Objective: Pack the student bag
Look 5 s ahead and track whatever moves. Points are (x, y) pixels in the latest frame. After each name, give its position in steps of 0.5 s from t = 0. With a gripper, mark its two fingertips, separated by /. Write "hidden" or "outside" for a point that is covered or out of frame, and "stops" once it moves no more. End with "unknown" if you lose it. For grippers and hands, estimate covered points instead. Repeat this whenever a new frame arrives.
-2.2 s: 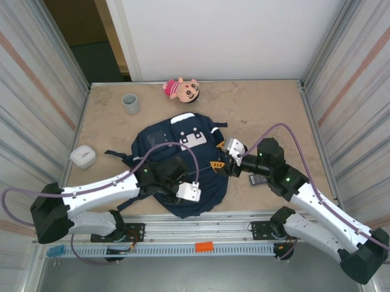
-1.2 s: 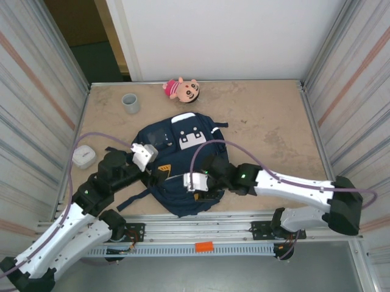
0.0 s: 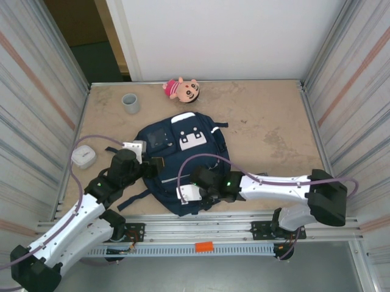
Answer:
navy blue backpack: (181, 162) (190, 156) (190, 156) (191, 156) (191, 156) (191, 155) (192, 154) (193, 157) stops
left gripper: (163, 159)/(163, 169) (166, 164)/(168, 173) (170, 169)/(171, 178) (174, 175)/(174, 183) (179, 178)/(178, 184) (175, 175)/(174, 182) (174, 176)/(173, 183) (175, 171)/(174, 179) (170, 169)/(170, 177) stops
right gripper: (198, 201)/(199, 192) (220, 184)/(221, 179) (219, 181)/(220, 177) (218, 179)/(219, 175) (217, 178)/(218, 173) (216, 176)/(218, 172) (217, 172)/(219, 165) (214, 177)/(219, 161) (208, 185)/(210, 163) (210, 187)/(211, 164) (210, 179)/(216, 165)

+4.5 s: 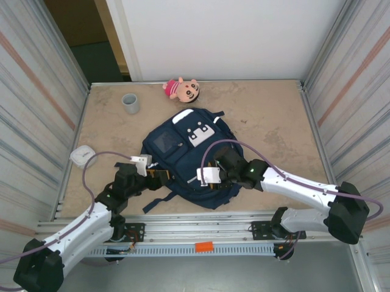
left gripper: (169, 172)/(169, 179) (168, 171)/(169, 179) (168, 171)/(169, 179) (168, 171)/(169, 179) (168, 172)/(169, 179) (163, 170)/(171, 179) (168, 172)/(176, 181) (178, 175)/(181, 181) (177, 171)/(179, 177) (180, 175)/(181, 182) (178, 177)/(179, 183)
right gripper: (210, 187)/(211, 164) (210, 179)/(216, 165) (210, 181)/(216, 169) (209, 189)/(213, 175) (212, 187)/(213, 178) (211, 171)/(212, 166) (211, 159)/(212, 155) (211, 158)/(213, 154) (211, 158)/(213, 153) (210, 157)/(213, 150) (208, 167)/(211, 157)

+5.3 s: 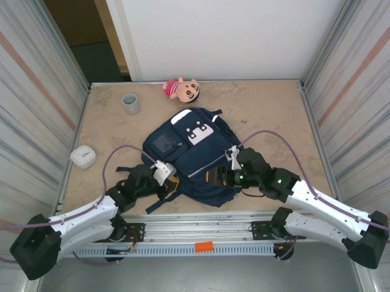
left gripper: (177, 178)/(178, 184) (178, 178)/(179, 184) (178, 177)/(179, 183) (183, 181)/(185, 187) (191, 181)/(195, 193) (187, 167)/(194, 190) (184, 162)/(189, 184) (189, 169)/(191, 178) (194, 171)/(195, 175) (194, 168)/(195, 173) (195, 167)/(196, 172)
right gripper: (207, 179)/(208, 172) (219, 184)/(212, 170) (223, 184)/(214, 170) (215, 173)/(210, 165) (211, 160)/(209, 154) (210, 152)/(211, 146) (211, 150)/(213, 144) (219, 148)/(217, 141) (227, 156)/(227, 145) (213, 180)/(213, 170) (198, 176)/(199, 168)

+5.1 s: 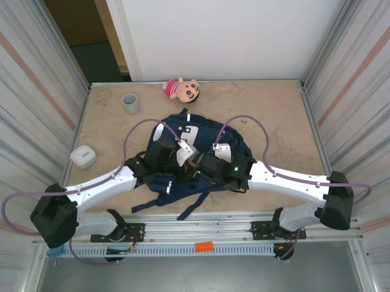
navy blue backpack: (194, 157) (192, 158) (186, 158) (175, 156) (171, 155) (171, 155) (170, 156) (166, 158) stops
left gripper: (195, 167)/(196, 172) (195, 165)/(196, 170) (191, 168)/(191, 173) (176, 168)/(176, 173) (176, 167)/(182, 187) (183, 168)/(185, 187) (175, 179)/(175, 184) (162, 182)/(162, 191) (178, 174)/(180, 197) (174, 176)/(175, 188) (174, 180)/(174, 184)
right gripper: (196, 175)/(197, 167) (194, 174)/(196, 168) (224, 167)/(222, 150) (206, 181)/(205, 171) (200, 185)/(198, 177) (203, 182)/(200, 175) (207, 175)/(205, 169) (207, 176)/(205, 169) (204, 177)/(202, 169) (203, 180)/(201, 172) (195, 182)/(192, 175)

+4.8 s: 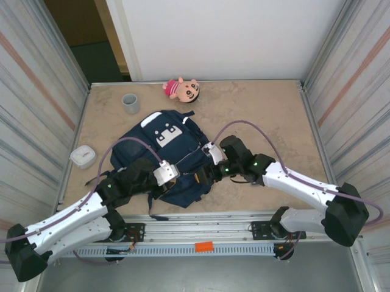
left gripper: (174, 180)/(174, 184) (174, 180)/(174, 184) (175, 180)/(175, 184) (175, 179)/(175, 183) (176, 178)/(176, 182) (175, 177)/(175, 182) (176, 176)/(178, 182) (182, 167)/(189, 179) (183, 169)/(184, 173) (172, 177)/(172, 181) (169, 186)/(168, 190)
right gripper: (199, 182)/(196, 175) (191, 183)/(186, 175) (190, 184)/(185, 176) (197, 180)/(192, 174) (192, 182)/(188, 176) (194, 178)/(190, 172) (199, 174)/(195, 168) (200, 174)/(196, 168) (203, 171)/(199, 165) (202, 177)/(199, 171) (202, 185)/(199, 179)

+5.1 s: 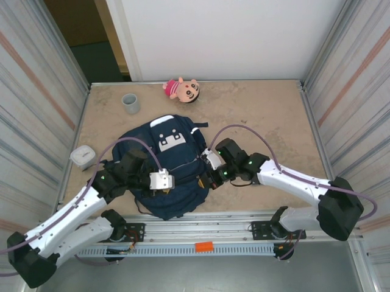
navy blue backpack: (161, 164) (161, 164) (161, 164) (159, 166) (158, 165) (157, 165) (159, 169) (161, 173) stops
left gripper: (168, 188)/(168, 192) (179, 175)/(183, 194) (185, 179)/(186, 184) (171, 181)/(172, 188) (175, 172)/(179, 186) (181, 172)/(184, 181) (175, 182)/(175, 187) (169, 191)/(169, 195) stops
right gripper: (202, 187)/(199, 181) (200, 184)/(196, 178) (200, 184)/(196, 178) (199, 183)/(195, 177) (198, 180)/(194, 174) (199, 177)/(196, 171) (202, 167)/(200, 162) (206, 157)/(204, 152) (206, 156)/(205, 150) (203, 164)/(199, 157) (200, 168)/(196, 160)

